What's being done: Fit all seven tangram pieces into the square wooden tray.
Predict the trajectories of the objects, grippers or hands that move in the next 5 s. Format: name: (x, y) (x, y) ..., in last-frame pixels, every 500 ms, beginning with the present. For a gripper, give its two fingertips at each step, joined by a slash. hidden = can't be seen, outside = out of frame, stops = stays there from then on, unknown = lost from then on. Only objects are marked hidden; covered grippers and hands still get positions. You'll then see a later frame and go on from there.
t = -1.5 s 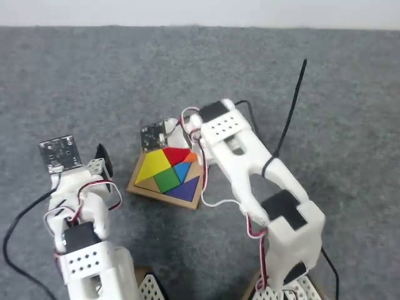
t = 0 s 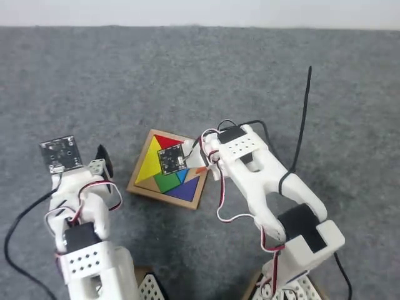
orange parallelogram tangram piece: (208, 163) (210, 162) (212, 161) hidden hidden (196, 118) (192, 110) (199, 119) (199, 138) (195, 158) (179, 140)
left gripper: (70, 151)/(101, 145) (70, 151)/(101, 145) (70, 151)/(101, 145) (70, 151)/(101, 145) (70, 151)/(101, 145) (76, 150)/(106, 144) (134, 142)/(160, 146) (149, 136)/(178, 142) (93, 136)/(127, 131) (88, 139)/(121, 136) (98, 142)/(131, 141)
right gripper: (211, 171)/(214, 155) (212, 168)/(216, 151) (213, 166)/(219, 148) (213, 167)/(217, 148) (213, 164)/(216, 149) (195, 129)/(205, 118) (180, 111)/(199, 110) (186, 119)/(207, 119) (190, 141)/(208, 140) (188, 153)/(205, 151) (170, 140)/(188, 137)

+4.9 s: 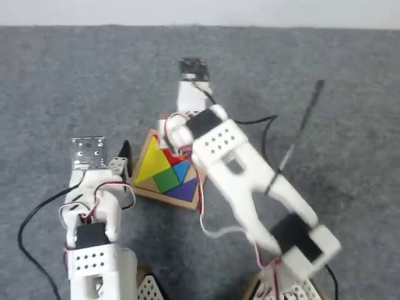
orange parallelogram tangram piece: (178, 142) (181, 132) (184, 121) (190, 118) (191, 126) (184, 132) (171, 135) (179, 140) (195, 147) hidden hidden
left gripper: (94, 142)/(127, 140) (115, 138)/(149, 146) (136, 133)/(172, 152) (147, 126)/(183, 152) (161, 124)/(187, 153) (173, 131)/(187, 153) (164, 134)/(178, 141) (172, 136)/(182, 144) (185, 143)/(190, 152) (183, 147)/(187, 157) (179, 150)/(183, 160)
right gripper: (170, 142)/(188, 139) (171, 132)/(191, 130) (171, 121)/(194, 120) (175, 119)/(199, 118) (176, 128)/(200, 124) (171, 139)/(194, 130) (176, 137)/(199, 126) (241, 106)/(267, 104) (287, 116)/(311, 121) (290, 122)/(314, 127) (286, 122)/(310, 127)

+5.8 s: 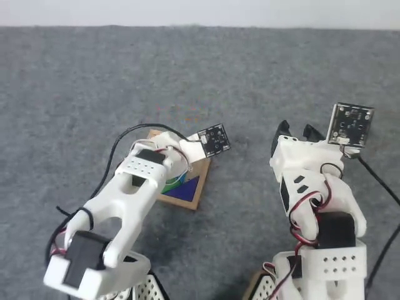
left gripper: (177, 148)/(184, 159) (176, 147)/(185, 160) (142, 121)/(158, 130) (106, 130)/(120, 134) (70, 149)/(79, 146) stops
right gripper: (285, 120)/(308, 124) (285, 120)/(308, 124) (278, 123)/(293, 124) (238, 141)/(251, 135) (191, 164)/(202, 149) (187, 164)/(198, 148) (183, 164)/(194, 148) (179, 164)/(190, 148) (177, 161)/(188, 146) (175, 157)/(186, 145) (173, 154)/(184, 144)

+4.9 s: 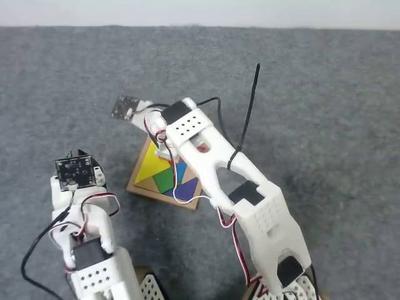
orange parallelogram tangram piece: (179, 155) (179, 156) (183, 160) (194, 167) stops
left gripper: (70, 151)/(79, 149) (70, 151)/(79, 149) (70, 151)/(79, 149) (70, 151)/(79, 149) (70, 151)/(79, 149) (70, 151)/(79, 149) (88, 160)/(97, 158) (106, 168)/(115, 168) (119, 181)/(127, 182) (121, 188)/(129, 189) (122, 189)/(129, 190)
right gripper: (173, 154)/(184, 144) (174, 156)/(184, 144) (174, 155)/(184, 146) (182, 163)/(190, 154) (188, 167)/(195, 157) (194, 171)/(200, 161) (215, 178)/(221, 170) (236, 186)/(242, 180) (251, 199)/(258, 195) stops

